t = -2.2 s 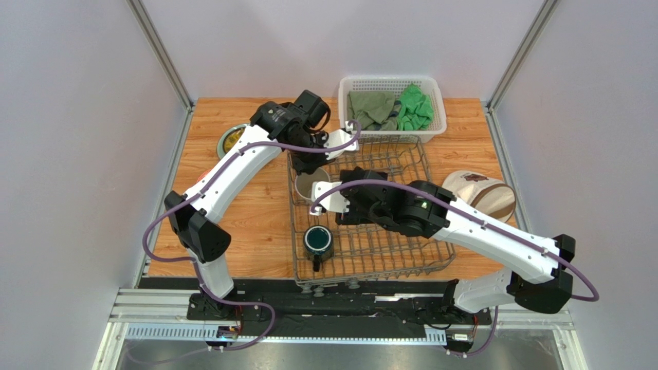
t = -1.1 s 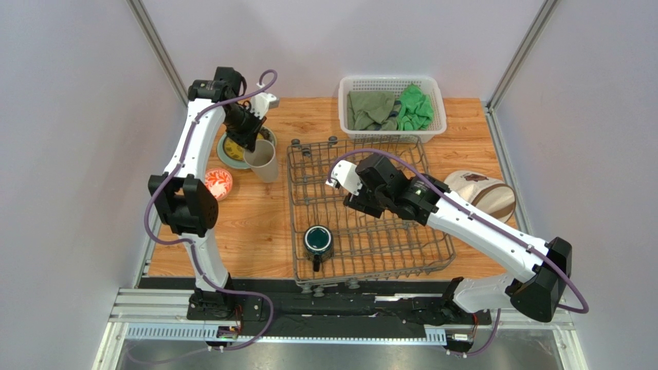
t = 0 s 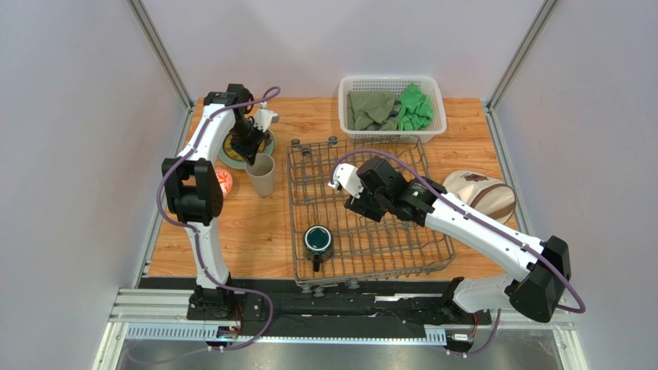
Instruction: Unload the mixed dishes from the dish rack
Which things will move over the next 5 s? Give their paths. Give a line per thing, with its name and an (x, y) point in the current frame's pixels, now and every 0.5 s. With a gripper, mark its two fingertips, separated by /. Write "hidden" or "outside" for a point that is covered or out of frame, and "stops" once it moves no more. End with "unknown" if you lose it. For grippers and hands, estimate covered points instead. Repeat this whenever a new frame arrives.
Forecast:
robot's left gripper: (253, 164)/(253, 164) (250, 162)/(254, 164) (245, 157)/(258, 165) (238, 144)/(257, 156) (232, 150)/(253, 163) (229, 150)/(250, 163) (228, 151)/(249, 164) (225, 152)/(247, 165) stops
robot's right gripper: (368, 207)/(377, 187) (369, 209)/(377, 188) (363, 218)/(371, 197) (341, 234)/(349, 215) (321, 250)/(331, 233) (317, 248)/(327, 231) (315, 252)/(325, 234) (320, 261)/(334, 233) (319, 262)/(334, 235) (313, 259)/(330, 234) (311, 257)/(330, 235)

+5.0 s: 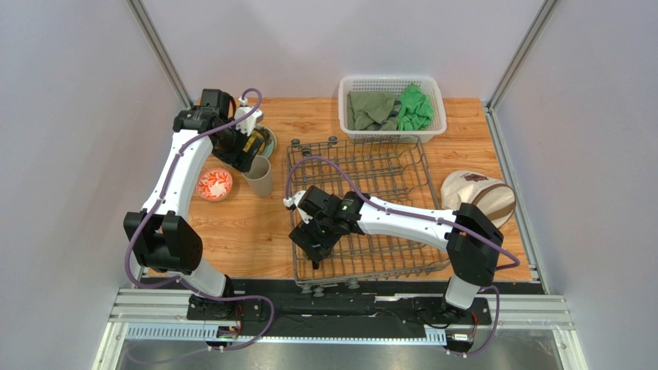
dark green mug: (317, 243) (316, 241) (314, 235) (313, 231) (313, 231) (313, 231) (313, 231) (317, 221) (322, 193) (314, 181) (312, 174)
robot's left gripper: (227, 157)/(249, 170) (228, 157)/(249, 170) (228, 157)/(250, 170) (229, 159)/(250, 172) (229, 159)/(250, 172) (229, 160)/(251, 172) (230, 160)/(251, 173) (230, 156)/(251, 169) (236, 149)/(257, 166) (257, 157)/(276, 178) (270, 150)/(289, 174)
robot's right gripper: (311, 257)/(330, 235) (312, 256)/(331, 235) (320, 247)/(338, 227) (329, 241)/(343, 225) (332, 250)/(343, 234) (330, 245)/(337, 234) (330, 240)/(331, 238) (335, 237)/(337, 234) (340, 208)/(342, 206) (330, 199)/(331, 197) (326, 194)/(327, 194)

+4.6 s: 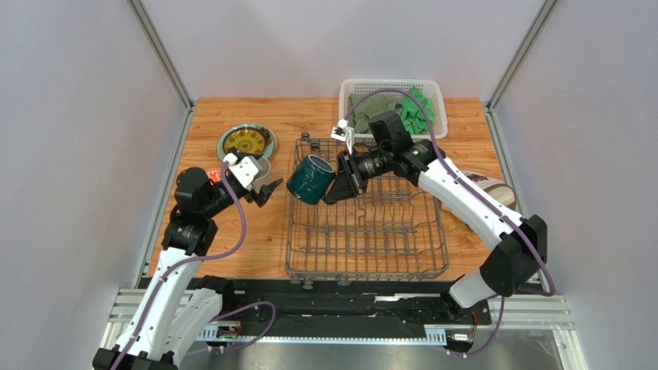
dark green mug: (311, 180) (313, 171) (316, 157) (314, 155) (304, 158) (303, 157) (302, 162) (294, 168) (265, 181) (246, 207) (240, 210)
robot's left gripper: (263, 155)/(282, 178) (270, 147)/(289, 171) (273, 151)/(291, 176) (280, 148)/(297, 174) (290, 143)/(304, 163) (293, 144)/(296, 148) (290, 146)/(292, 149) (282, 154)/(284, 156) (249, 164)/(251, 166) (237, 196)/(239, 198) (232, 204)/(234, 206)
robot's right gripper: (326, 199)/(327, 198) (326, 190)/(327, 189) (328, 177)/(329, 177) (326, 175)/(326, 175) (316, 180)/(316, 180) (314, 180)/(314, 180) (314, 184)/(314, 182) (328, 172)/(329, 169) (334, 181)/(338, 176) (338, 187)/(343, 181) (339, 190)/(344, 182)

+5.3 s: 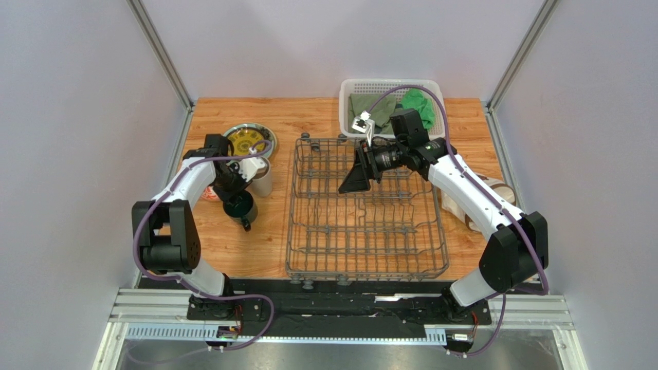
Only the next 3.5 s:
robot's left gripper: (233, 201)/(234, 203) (232, 202)/(233, 203) (231, 202)/(232, 204) (229, 200)/(233, 204) (220, 172)/(234, 186) (213, 149)/(238, 162) (206, 128)/(236, 136) (209, 130)/(239, 136)
robot's right gripper: (339, 190)/(344, 182) (340, 191)/(344, 183) (340, 193)/(345, 185) (340, 193)/(345, 185) (342, 190)/(349, 181) (360, 168)/(382, 156) (417, 124)/(454, 122) (434, 123)/(473, 124)

